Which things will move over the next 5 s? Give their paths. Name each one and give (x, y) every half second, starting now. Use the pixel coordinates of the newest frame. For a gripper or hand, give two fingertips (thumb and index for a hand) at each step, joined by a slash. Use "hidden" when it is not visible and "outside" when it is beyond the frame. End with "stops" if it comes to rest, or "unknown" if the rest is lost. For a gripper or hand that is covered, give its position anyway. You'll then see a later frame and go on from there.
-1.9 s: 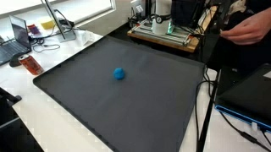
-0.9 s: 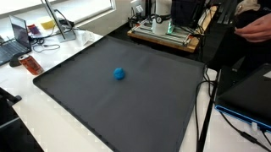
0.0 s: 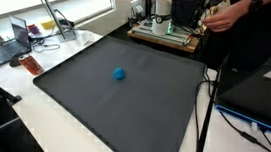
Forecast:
thin wooden stick: (201, 22) hidden hidden hidden hidden hidden hidden (130, 11) (117, 34) (115, 38) (115, 39)
human hand: (202, 21)/(202, 23) (188, 8)/(188, 11) (182, 0)/(180, 1) (184, 0)/(185, 1) (185, 0)/(187, 1) (217, 23)/(214, 25) outside outside outside outside outside
gripper: outside outside outside outside outside outside outside (129, 0)/(131, 0) (113, 26)/(114, 27) (112, 28)/(114, 29) (113, 29)/(115, 30)

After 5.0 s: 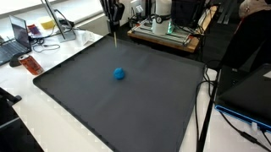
thin wooden stick: (115, 39) (119, 49) (123, 60) (124, 69) (122, 72) hidden hidden hidden hidden (97, 76) (99, 72)
white VR controller: hidden hidden hidden hidden hidden hidden hidden (263, 17) (247, 9) (233, 2) hidden
human hand: outside outside outside outside outside outside outside (261, 10)/(252, 24) (246, 3)/(246, 17) outside outside
gripper: (113, 29)/(115, 30) (120, 40)/(122, 42) (126, 53)/(128, 55) (128, 64)/(129, 66) (124, 70)/(125, 72) (120, 75)/(122, 77) (117, 76)/(118, 78) (114, 75)/(116, 77) (108, 73)/(110, 74) (97, 72)/(99, 74) (92, 67)/(94, 69)

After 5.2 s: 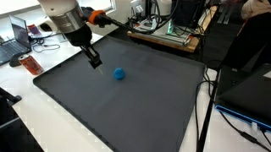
thin wooden stick: (100, 71) (106, 67) (107, 66) (109, 68) (109, 71) (108, 73) (105, 71) (104, 69) (103, 67) (105, 69) (109, 71)
white VR controller: hidden hidden hidden hidden hidden (251, 1) (238, 2) (229, 3) (229, 2) (234, 2) (242, 2)
human hand: outside outside outside outside outside outside outside (231, 0)/(234, 9) (231, 0)/(232, 8) (236, 0)/(236, 9) (244, 0)/(244, 9)
gripper: (96, 64)/(97, 65) (103, 60)/(104, 61) (103, 59)/(105, 60) (105, 61)/(106, 62) (104, 66)/(105, 67) (104, 67)/(105, 68) (100, 66)/(101, 66) (100, 62)/(100, 63) (100, 62)/(100, 62) (101, 62)/(101, 61) (106, 65)/(105, 64)

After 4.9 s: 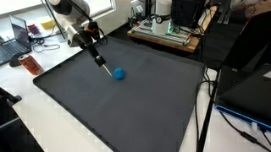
thin wooden stick: (107, 70) (115, 74) (117, 76) (113, 75) (111, 73) (112, 69) (115, 64) (118, 62) (119, 62) (120, 63) (121, 64)
white VR controller: (240, 3) (246, 2) hidden hidden hidden hidden hidden hidden hidden hidden hidden
human hand: (242, 0)/(241, 9) (249, 0)/(250, 8) outside outside outside outside outside outside outside outside outside
gripper: (104, 64)/(103, 63) (111, 68)/(111, 67) (115, 71)/(115, 70) (109, 69)/(110, 68) (108, 67)/(108, 66) (109, 62)/(109, 61) (112, 56)/(113, 56) (115, 54)/(116, 54) (116, 54)/(117, 55) (117, 56)/(119, 57) (118, 58)/(120, 59)

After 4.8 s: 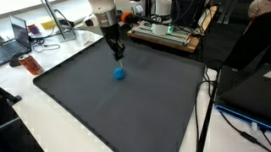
thin wooden stick: (121, 64) (121, 65) (121, 66) (122, 67) (121, 66) (121, 66) (119, 64) (117, 62) (117, 61) (120, 62) (126, 65)
gripper: (118, 57)/(120, 58) (118, 59)/(119, 60) (119, 61)/(121, 62) (121, 63)/(122, 64) (120, 62)/(122, 63) (119, 60)/(120, 61) (117, 57)/(118, 58) (115, 55)/(117, 56) (114, 53)/(115, 54) (118, 55)/(120, 56) (127, 56)/(129, 58)

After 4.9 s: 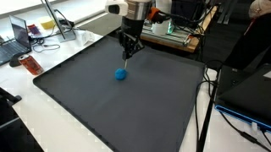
thin wooden stick: (126, 64) (130, 68) (133, 72) (136, 76) (132, 77) (129, 77) (127, 77) (125, 77) (123, 77) (122, 77) (119, 76)
gripper: (126, 56)/(128, 58) (136, 61)/(138, 63) (139, 65)/(141, 66) (138, 69)/(140, 70) (134, 71)/(136, 72) (130, 70)/(132, 71) (127, 69)/(129, 70) (126, 69)/(128, 70) (125, 69)/(127, 70) (124, 70)/(126, 70) (120, 69)/(122, 69)

